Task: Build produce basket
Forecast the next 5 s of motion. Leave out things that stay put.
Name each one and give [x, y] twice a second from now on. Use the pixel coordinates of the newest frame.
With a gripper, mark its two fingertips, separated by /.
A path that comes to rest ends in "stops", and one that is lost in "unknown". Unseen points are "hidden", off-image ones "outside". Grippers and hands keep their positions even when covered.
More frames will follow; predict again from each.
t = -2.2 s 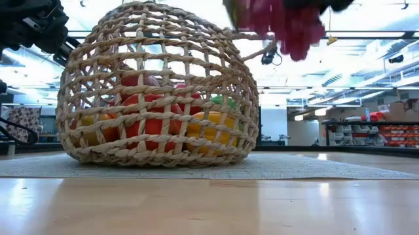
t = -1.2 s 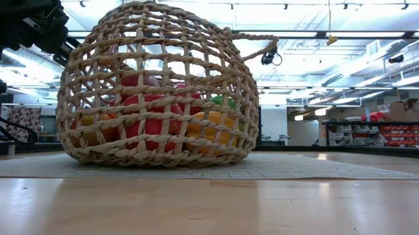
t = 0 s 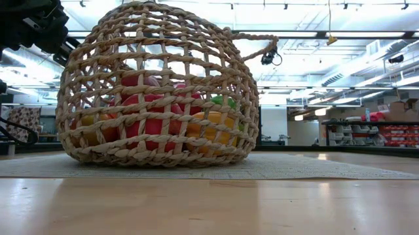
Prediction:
purple grape bunch: hidden hidden hidden hidden [259, 1] [189, 4] [175, 49] [153, 72] [131, 96] [115, 111] [108, 116]
robot's right gripper: outside outside outside outside outside outside [158, 38]/[165, 48] [161, 52]/[168, 59] [162, 56]/[170, 63] outside/[182, 19] outside

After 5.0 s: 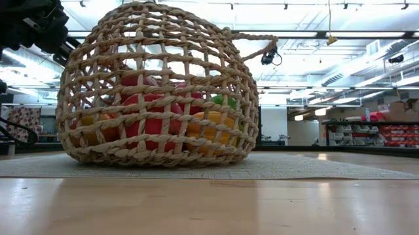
robot's right gripper: outside outside/[291, 1] outside/[305, 23] outside/[308, 15] [341, 2]/[314, 29] outside/[312, 27] [328, 6]/[310, 31] outside/[313, 24] [327, 16]/[309, 37] [326, 28]/[308, 44] [316, 50]/[306, 59]

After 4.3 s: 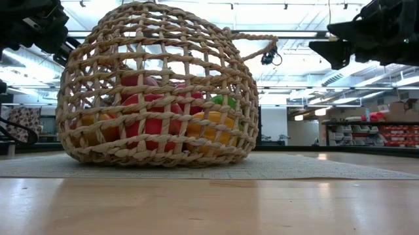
robot's right gripper: [325, 29]/[308, 45] [322, 34]/[307, 47] [314, 53]/[305, 60] [312, 62]/[303, 73] [310, 55]/[304, 76] stops

